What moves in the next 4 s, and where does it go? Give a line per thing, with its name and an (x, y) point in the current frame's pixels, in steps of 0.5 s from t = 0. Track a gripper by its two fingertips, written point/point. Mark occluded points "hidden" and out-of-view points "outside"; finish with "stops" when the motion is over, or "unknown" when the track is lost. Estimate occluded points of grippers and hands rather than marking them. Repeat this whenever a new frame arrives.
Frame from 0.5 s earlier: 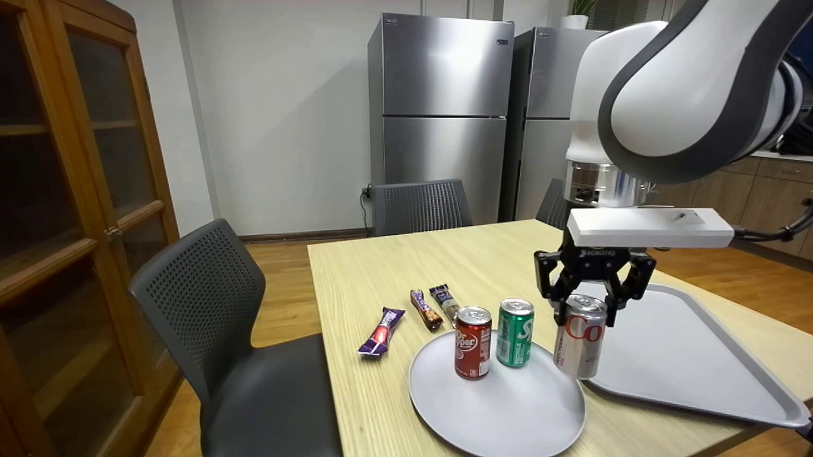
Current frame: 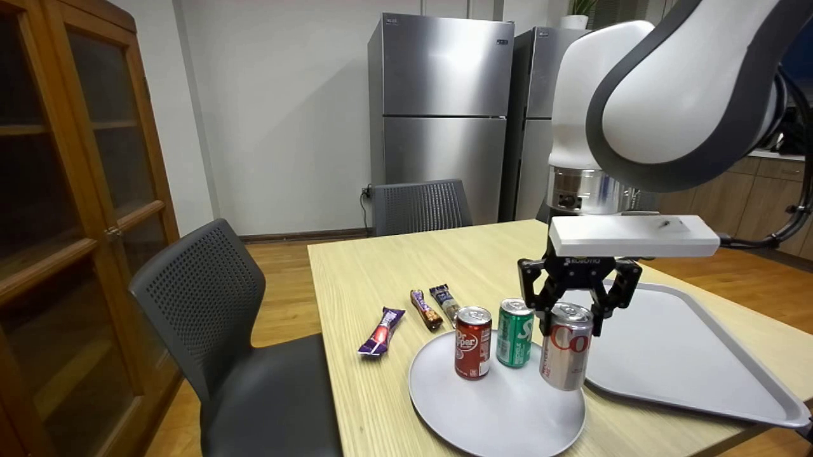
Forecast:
silver Diet Coke can: (567, 347) (555, 357) (542, 367) (531, 370) stops
gripper: (590, 330)/(547, 332) (581, 343)/(537, 345) (565, 351)/(522, 353) (553, 354)/(510, 355) (548, 357)/(506, 358) (555, 343)/(494, 345) (551, 319)/(492, 319) (558, 289)/(501, 288) (574, 266)/(518, 264)

